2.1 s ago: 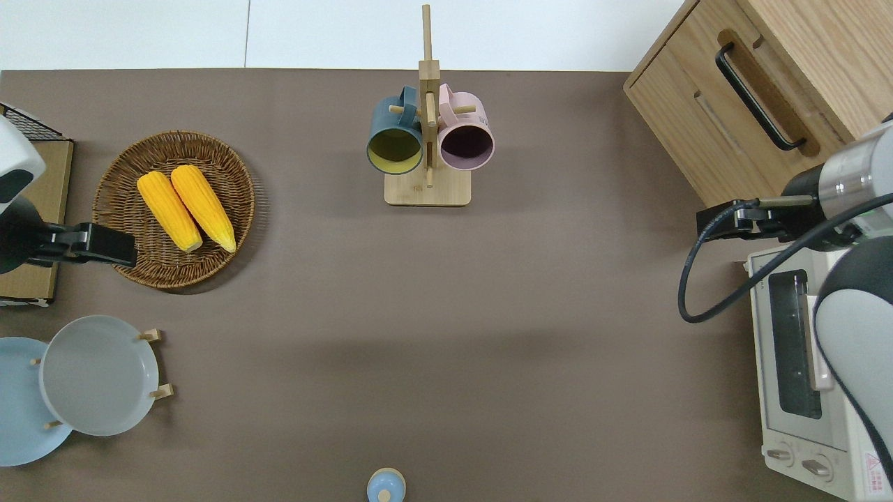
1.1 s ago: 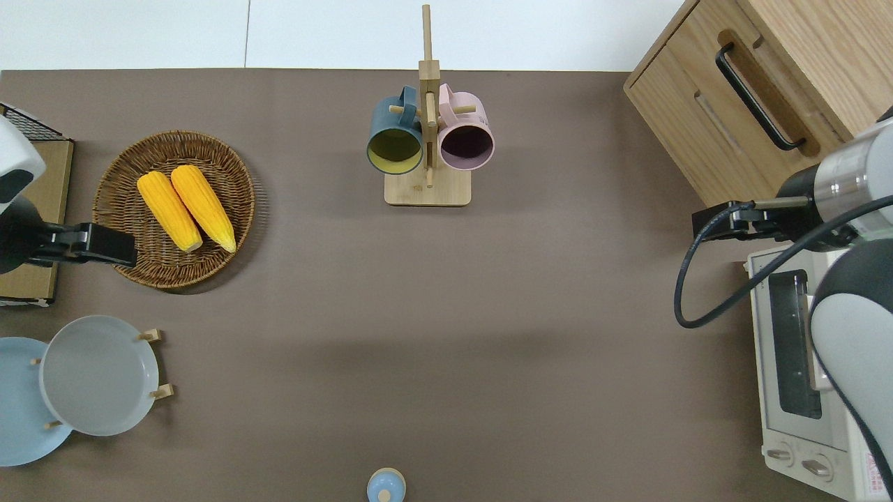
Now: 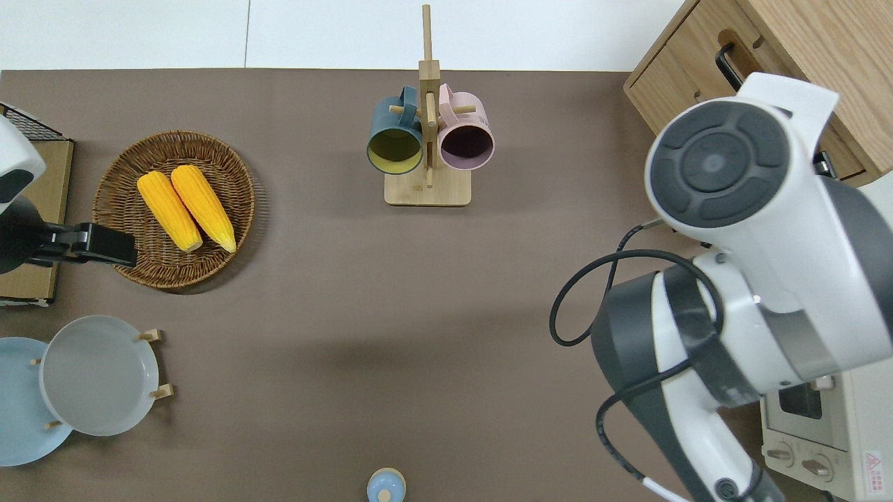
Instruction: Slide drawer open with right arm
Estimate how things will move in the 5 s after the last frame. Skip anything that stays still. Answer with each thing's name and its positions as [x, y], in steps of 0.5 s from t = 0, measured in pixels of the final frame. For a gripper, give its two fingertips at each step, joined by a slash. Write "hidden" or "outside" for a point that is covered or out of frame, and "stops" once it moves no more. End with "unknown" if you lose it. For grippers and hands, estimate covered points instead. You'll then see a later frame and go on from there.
wooden drawer with black handle: [843, 59] [843, 59] [843, 59] [843, 59] [843, 59] [843, 59] [843, 59] [792, 85] [762, 102] [734, 118] [713, 129]
robot's right gripper: [799, 183]/[715, 212] [782, 151]/[710, 186] [785, 111]/[724, 151] [762, 85]/[718, 119] [775, 79]/[738, 109] [771, 84]/[763, 90] [765, 86]/[757, 92] [716, 115]/[710, 120] [665, 144]/[660, 149] [635, 161]/[630, 165] [626, 164]/[622, 169]

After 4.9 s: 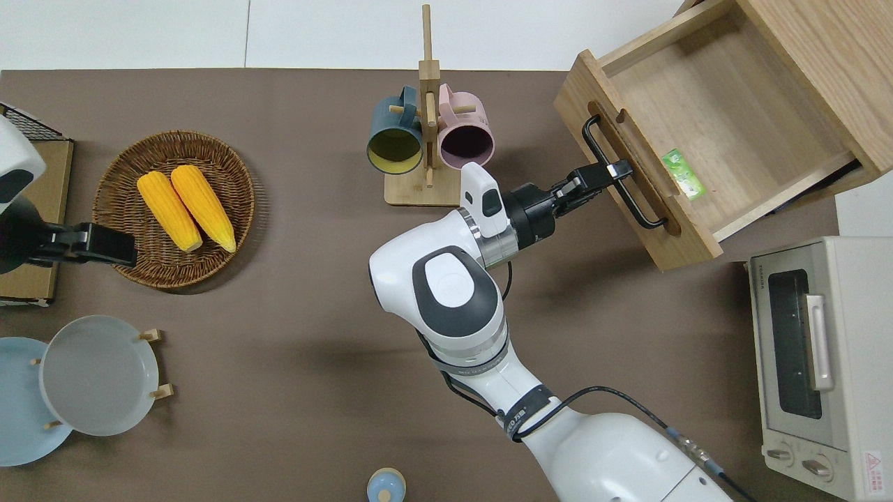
wooden drawer with black handle: [714, 128] [701, 135] [700, 138] stops
robot's right gripper: [629, 163]/[624, 168] [616, 170]/[611, 174] [615, 170]/[610, 175] [605, 163]/[586, 186] [596, 167]/[576, 192] [577, 193]/[547, 215] [623, 206]/[561, 226] [705, 211]/[618, 218] [777, 216]/[686, 208] [812, 222]/[726, 207] [799, 210]/[721, 203]

